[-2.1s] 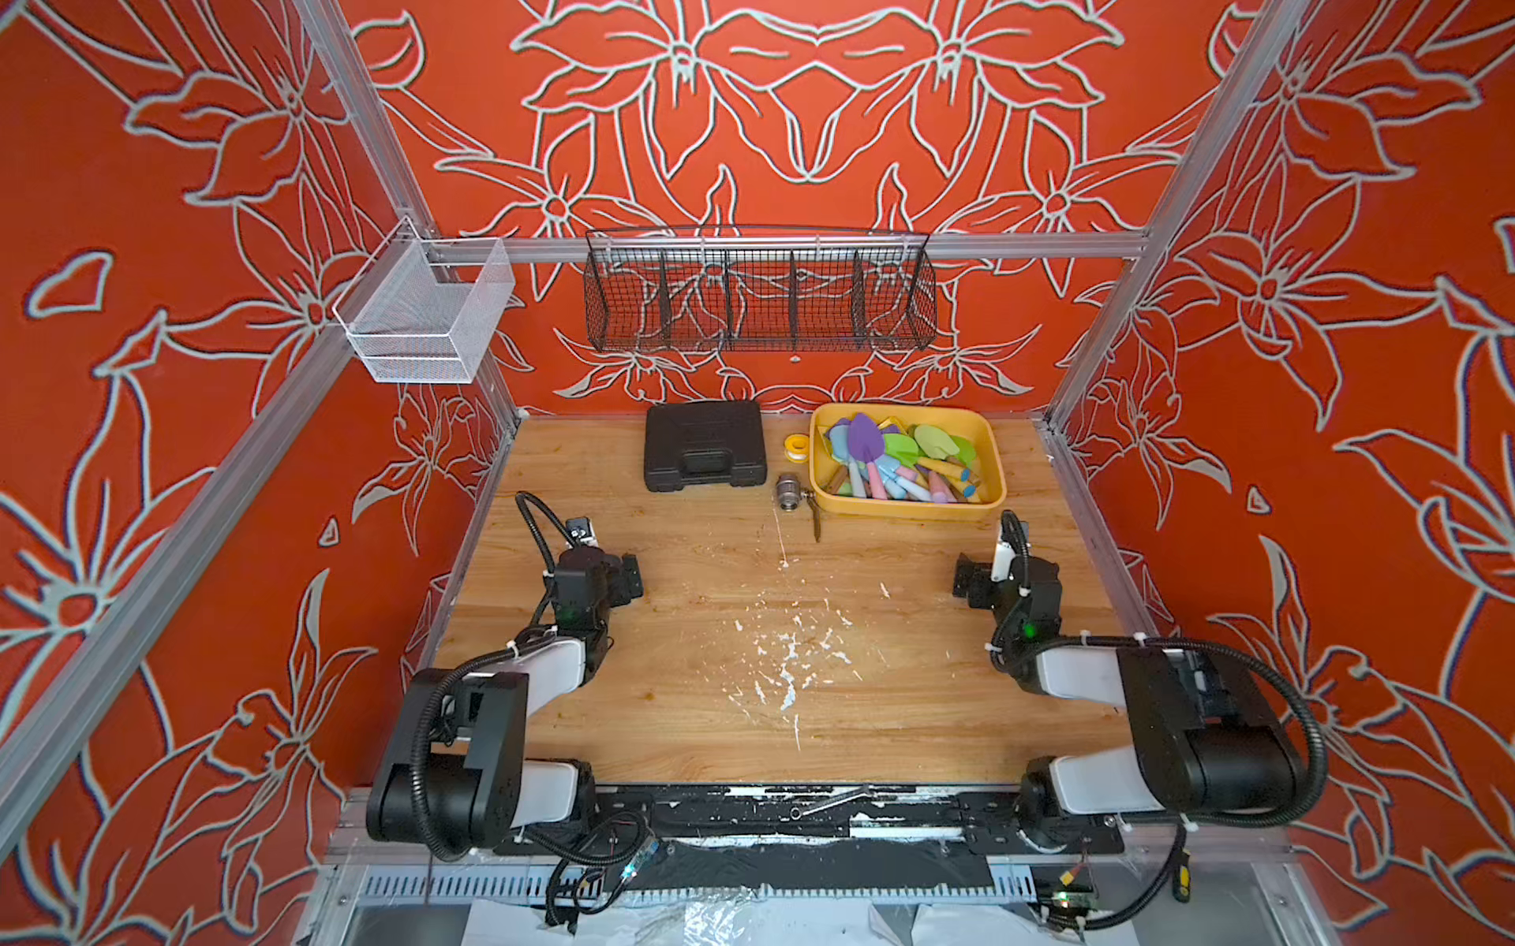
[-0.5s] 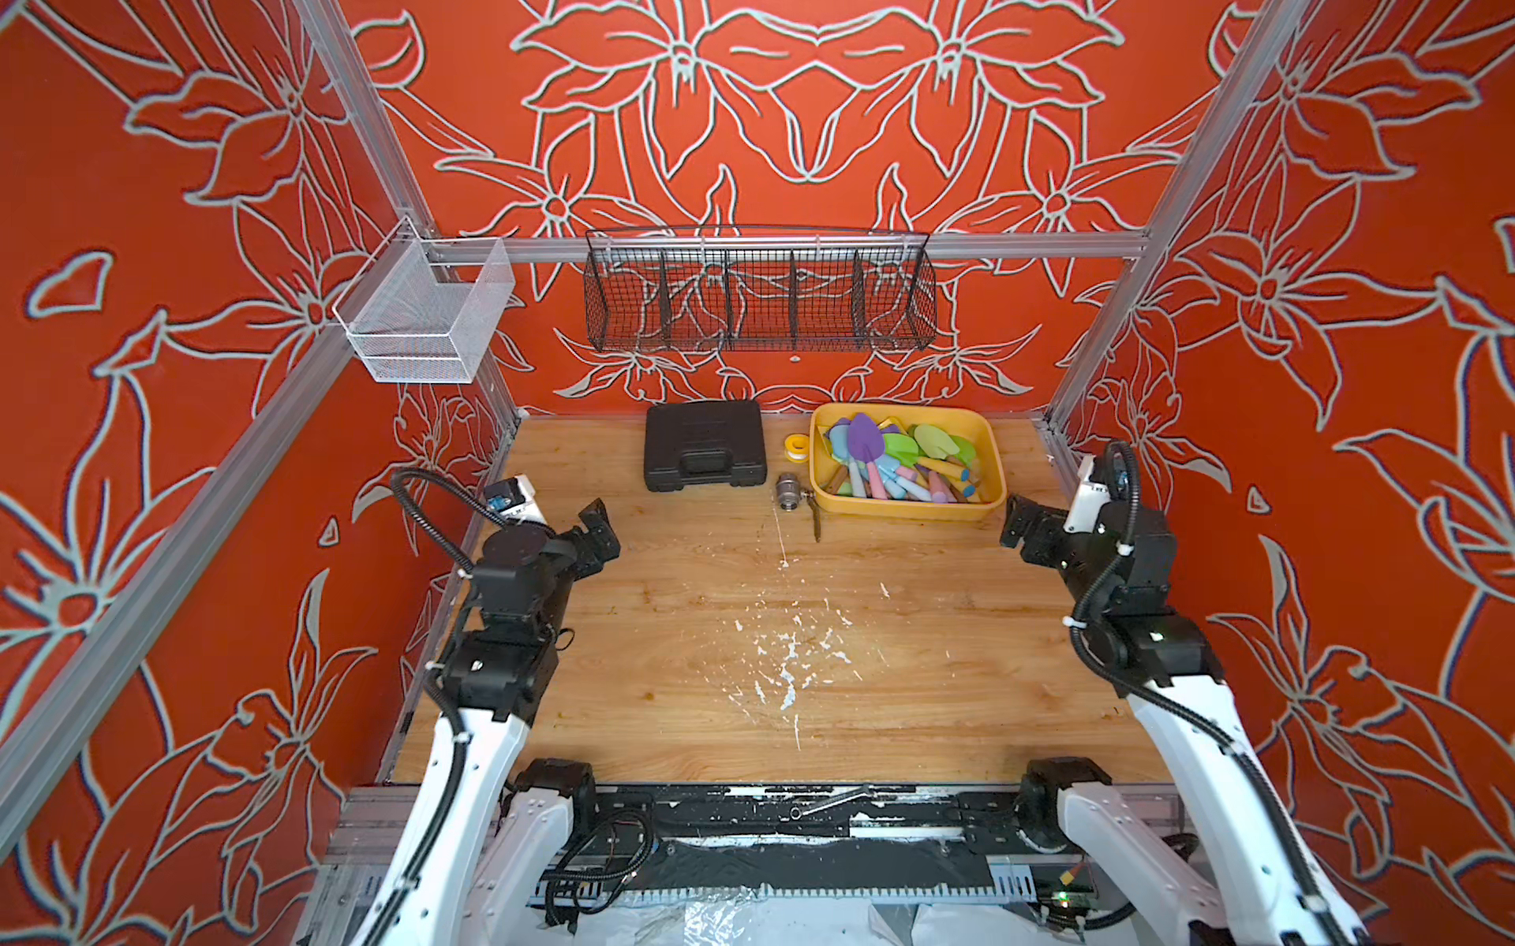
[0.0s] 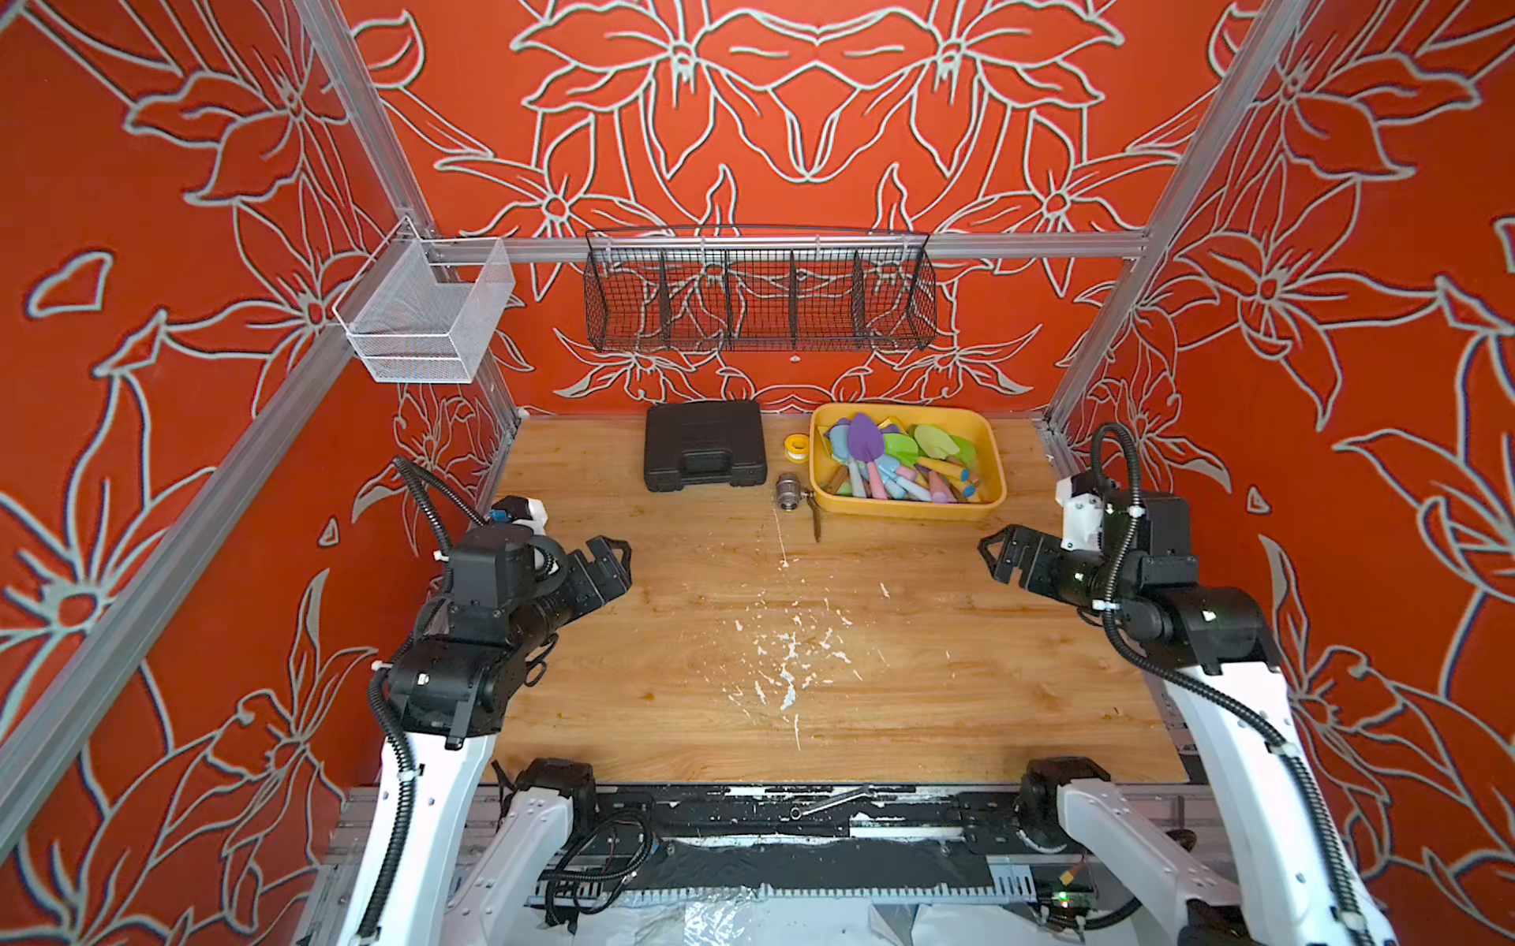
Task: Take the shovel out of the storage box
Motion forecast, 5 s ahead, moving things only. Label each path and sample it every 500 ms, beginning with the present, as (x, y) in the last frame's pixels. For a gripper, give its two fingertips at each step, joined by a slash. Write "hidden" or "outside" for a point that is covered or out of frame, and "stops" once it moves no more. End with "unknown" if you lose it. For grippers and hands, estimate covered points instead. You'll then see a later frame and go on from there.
left gripper: (625, 542)/(630, 582) (646, 542)/(646, 579) (712, 548)/(709, 588) (755, 553)/(746, 598) (753, 544)/(736, 594) (696, 544)/(689, 601) (696, 542)/(691, 598) (701, 539)/(696, 596) (708, 534)/(703, 589) (731, 523)/(727, 575) (770, 499)/(761, 547)
right gripper: (982, 544)/(997, 577) (961, 561)/(982, 591) (912, 547)/(915, 576) (890, 466)/(888, 497) (885, 456)/(890, 482) (885, 471)/(892, 494) (885, 461)/(895, 485) (892, 456)/(900, 482) (892, 459)/(900, 482) (892, 455)/(900, 480) (897, 444)/(902, 470)

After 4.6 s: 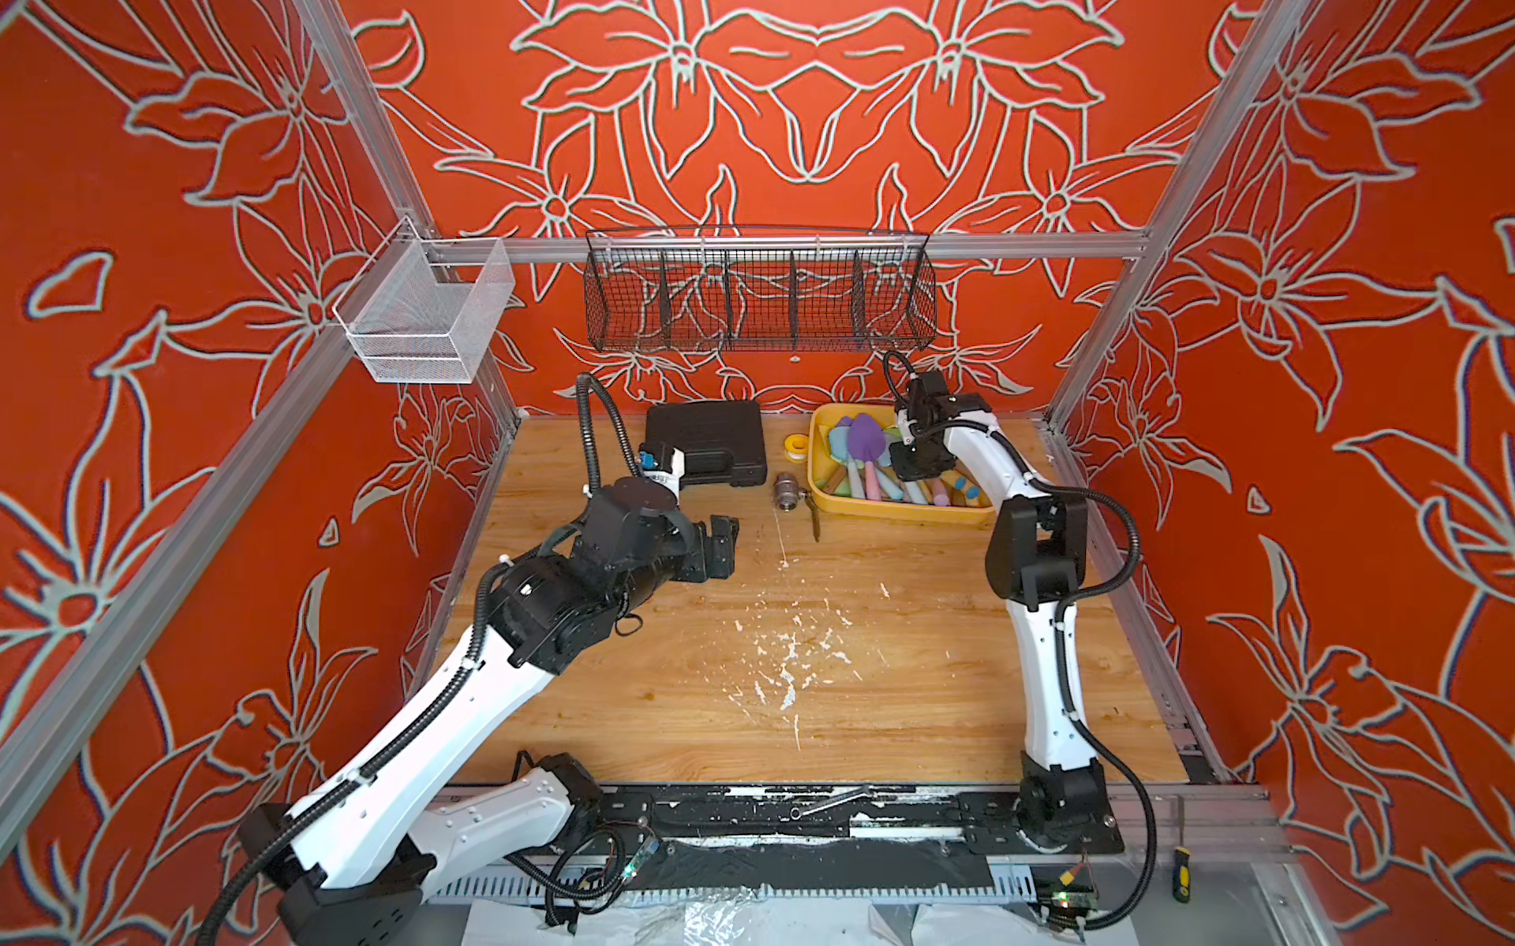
light blue shovel: (892, 473) (892, 473) (892, 473) (892, 472) (893, 465) (897, 450) (881, 435) (863, 449) (844, 445) (829, 404) (831, 376)
left gripper: (736, 520)/(731, 572) (779, 494)/(769, 540) (779, 489)/(769, 537) (763, 495)/(757, 546) (769, 494)/(764, 544) (790, 471)/(782, 518) (830, 414)/(818, 448) (849, 398)/(834, 422) (842, 395)/(827, 416) (831, 365)/(816, 386) (831, 334)/(812, 361)
right gripper: (892, 454)/(900, 480) (898, 442)/(903, 468) (895, 449)/(902, 473) (890, 464)/(899, 485) (889, 459)/(898, 479) (898, 439)/(904, 458) (881, 439)/(888, 458) (858, 454)/(869, 474) (853, 459)/(866, 484) (845, 441)/(857, 467) (831, 420)/(840, 442)

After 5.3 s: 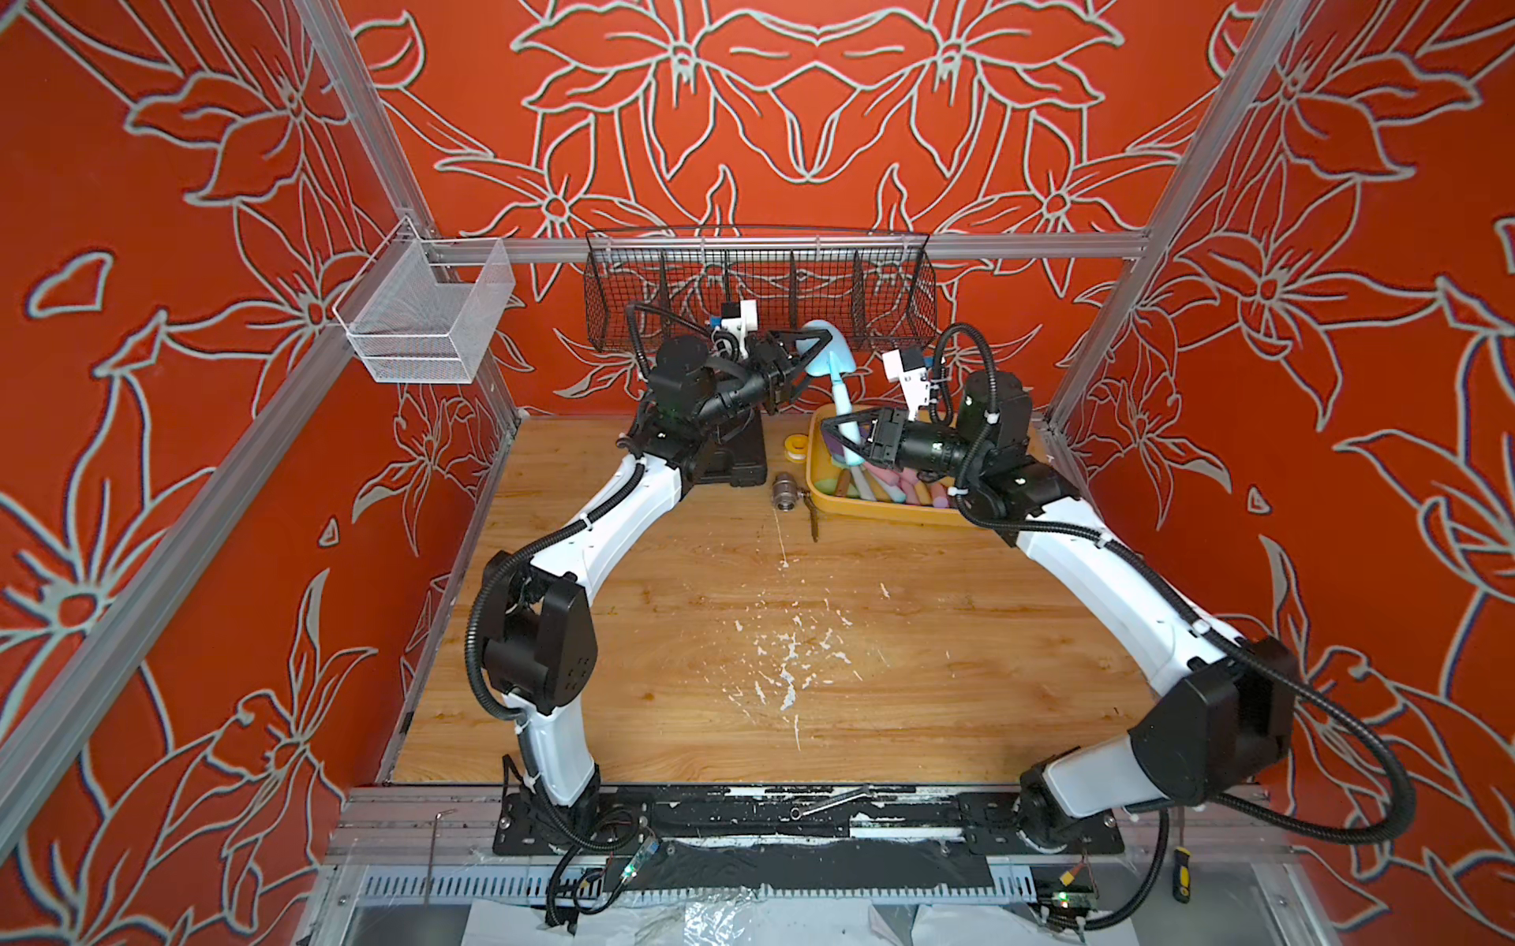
light blue shovel: (836, 383) hidden (1040, 581) stops
left gripper: (831, 336)/(812, 364) (741, 376)/(722, 414) (723, 419)/(723, 459) (727, 421)/(727, 461) (724, 428)/(724, 468) (723, 438)/(723, 476) (739, 453)/(736, 490) (799, 490)/(782, 532) (810, 537)/(782, 589) (799, 540)/(775, 592) (788, 540)/(767, 593)
right gripper: (831, 423)/(840, 445) (980, 568)/(992, 589) (1015, 607)/(1032, 615) (1024, 637)/(1043, 642) (1018, 630)/(1038, 638) (999, 604)/(1017, 618) (966, 542)/(975, 568) (941, 456)/(942, 488) (917, 449)/(931, 472) (911, 457)/(926, 478) (909, 464)/(923, 481)

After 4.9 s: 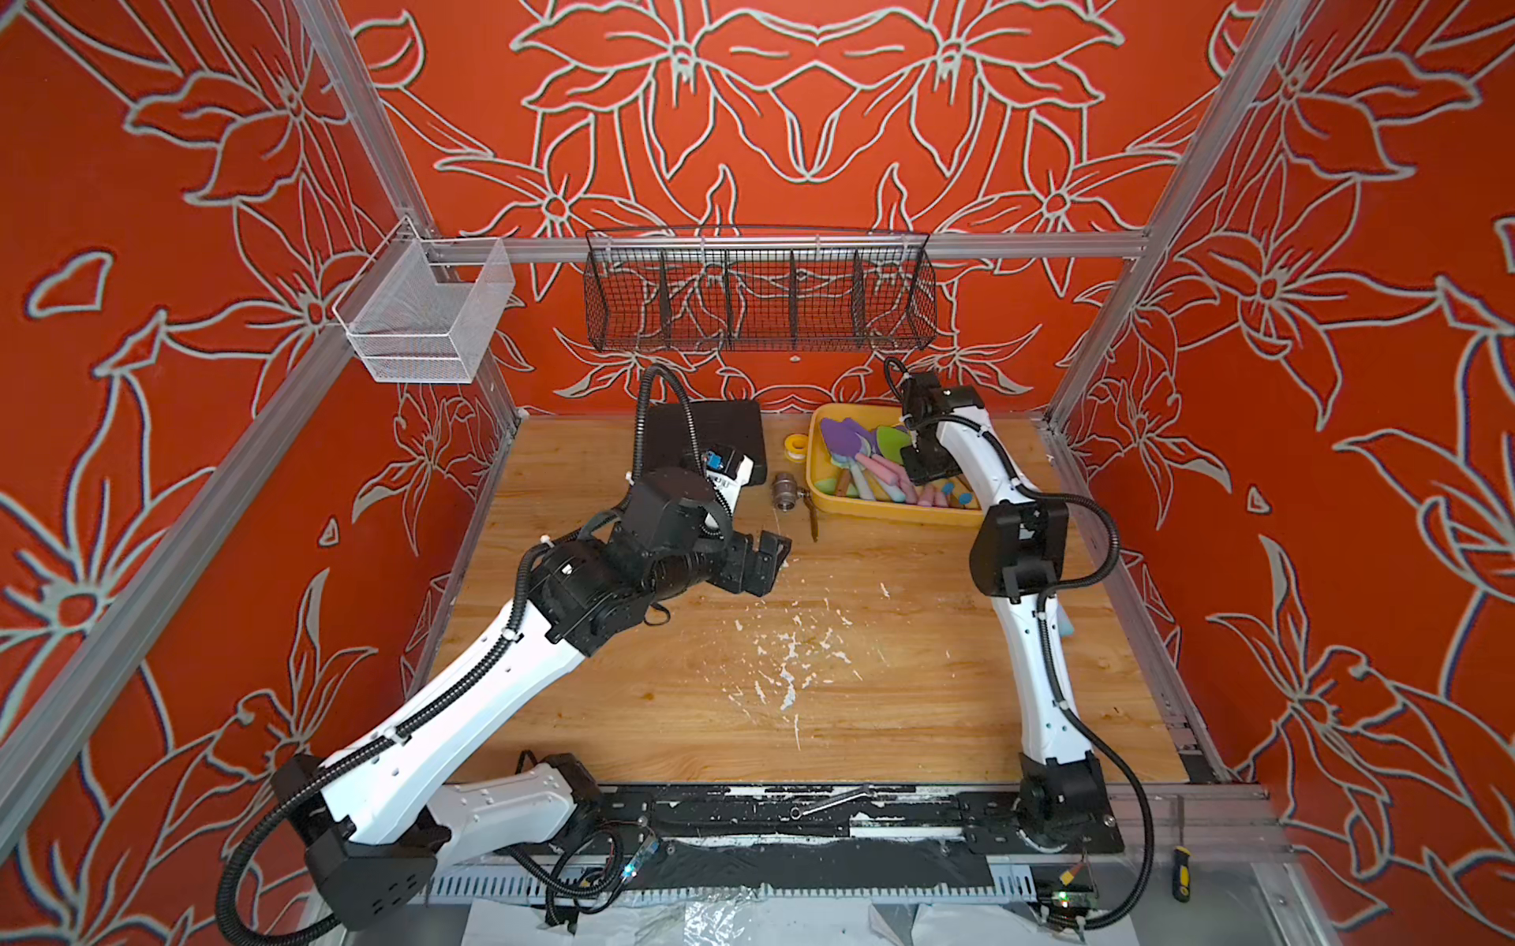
green shovel with yellow handle: (914, 459) (923, 456) (928, 442) (952, 458) (981, 550) (981, 586) stops
right gripper: (907, 464)/(921, 482) (918, 464)/(930, 475) (921, 456)/(935, 464) (948, 480)/(963, 491) (981, 581)/(995, 591) (981, 611)/(998, 617) (983, 611)/(1001, 613) (985, 610)/(1004, 610) (985, 612)/(1011, 610) (982, 584)/(1008, 591) (980, 508)/(980, 534)

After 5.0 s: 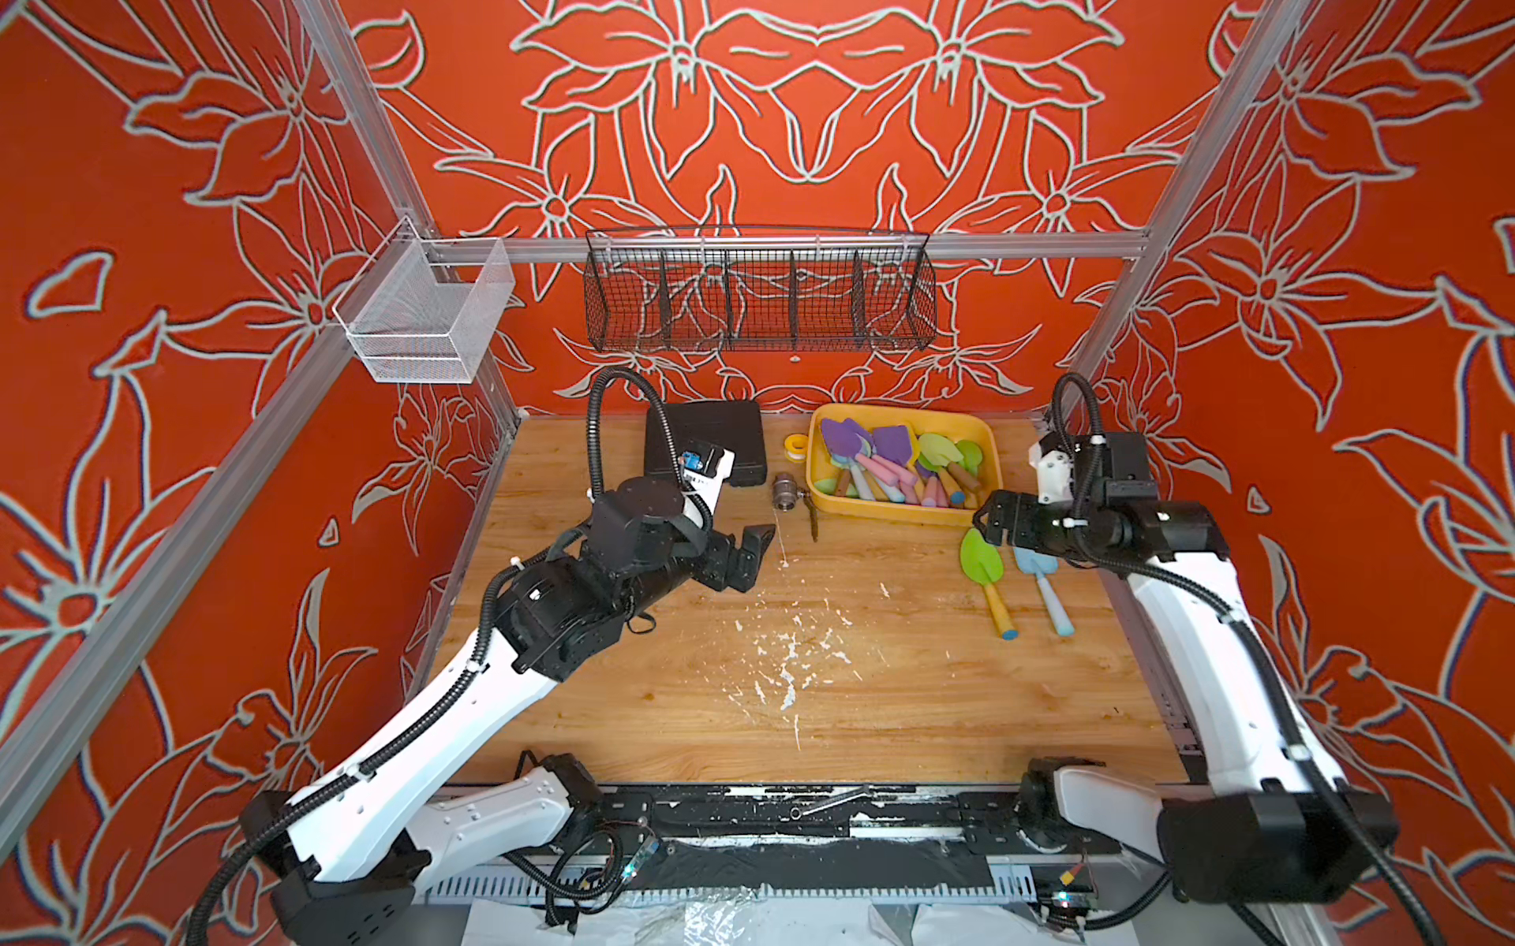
green shovel with yellow handle: (956, 466) (956, 466) (956, 466) (956, 466) (956, 466) (954, 468) (952, 471) (956, 490) (956, 542) (944, 582) (936, 583)
left gripper: (774, 527)/(748, 589) (772, 508)/(746, 575) (753, 506)/(724, 577) (740, 506)/(714, 578) (727, 506)/(703, 579) (730, 505)/(704, 580) (736, 504)/(708, 582) (735, 514)/(705, 591) (744, 523)/(713, 597) (759, 526)/(725, 598) (761, 529)/(725, 600)
right gripper: (980, 508)/(980, 534) (975, 482)/(975, 506) (949, 459)/(949, 485) (945, 467)/(950, 491) (941, 476)/(951, 498) (943, 480)/(954, 497) (947, 482)/(956, 494) (945, 505)/(958, 518) (944, 564)/(957, 577) (936, 612)/(949, 623) (929, 618)/(944, 627)

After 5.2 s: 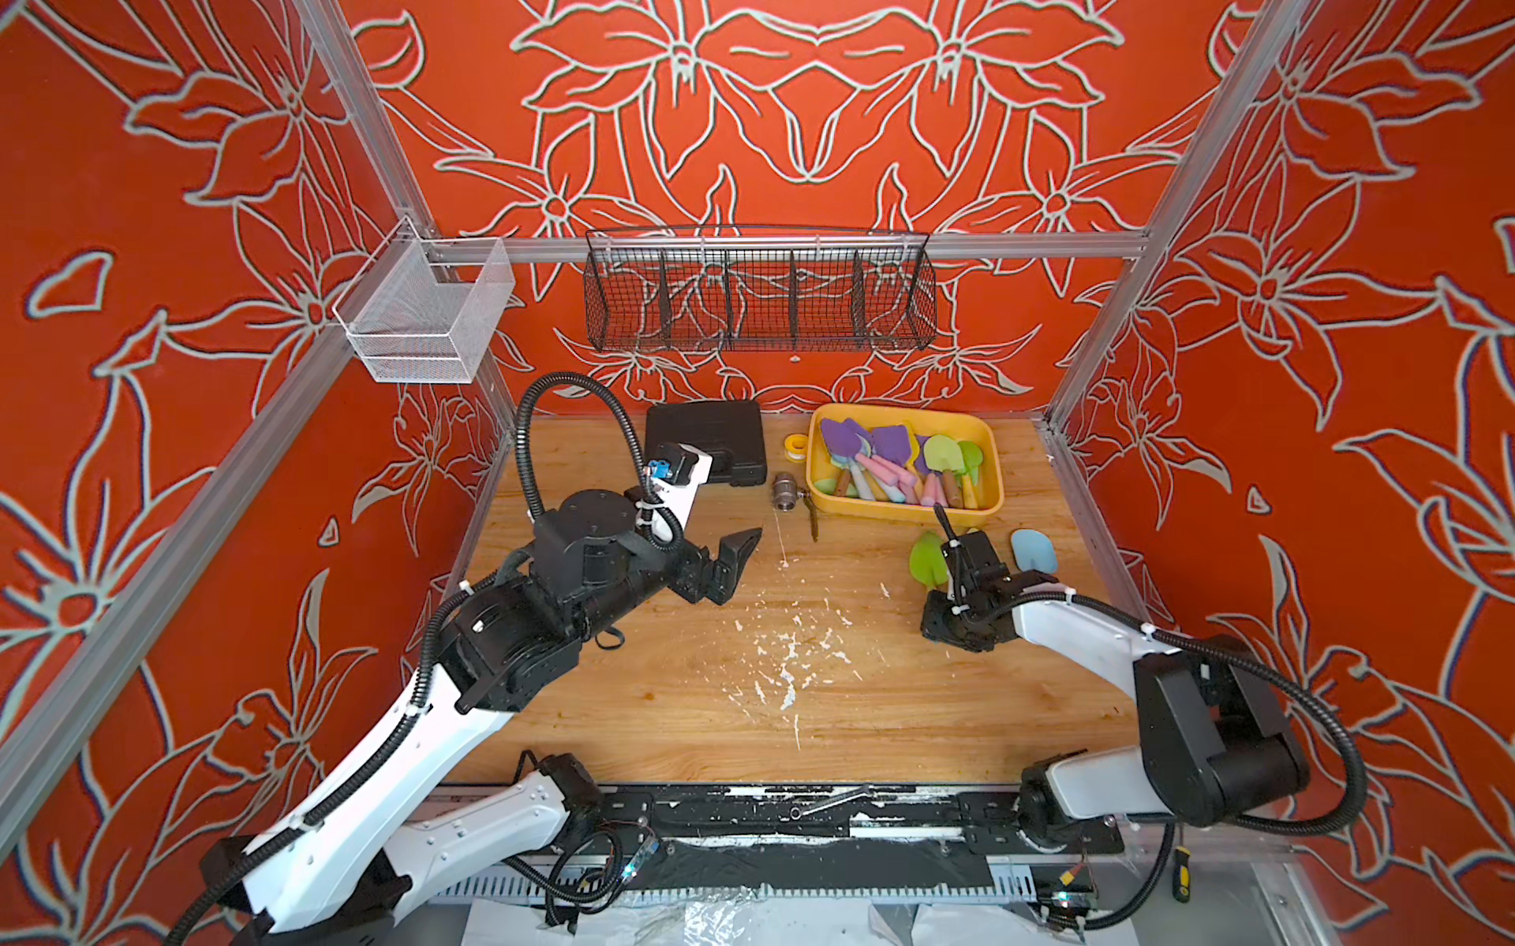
pale green shovel with wooden handle: (949, 466) (949, 466) (949, 466) (949, 466) (949, 466) (952, 458) (953, 470) (911, 572) (901, 580) (883, 587) (881, 587)
right gripper: (928, 622)/(944, 629) (921, 608)/(947, 620) (926, 564)/(948, 577) (930, 521)/(950, 534) (935, 478)/(952, 492) (944, 474)/(960, 486) (948, 497)/(961, 508) (898, 613)/(915, 623) (891, 619)/(907, 628) (878, 622)/(895, 629) (876, 622)/(895, 629)

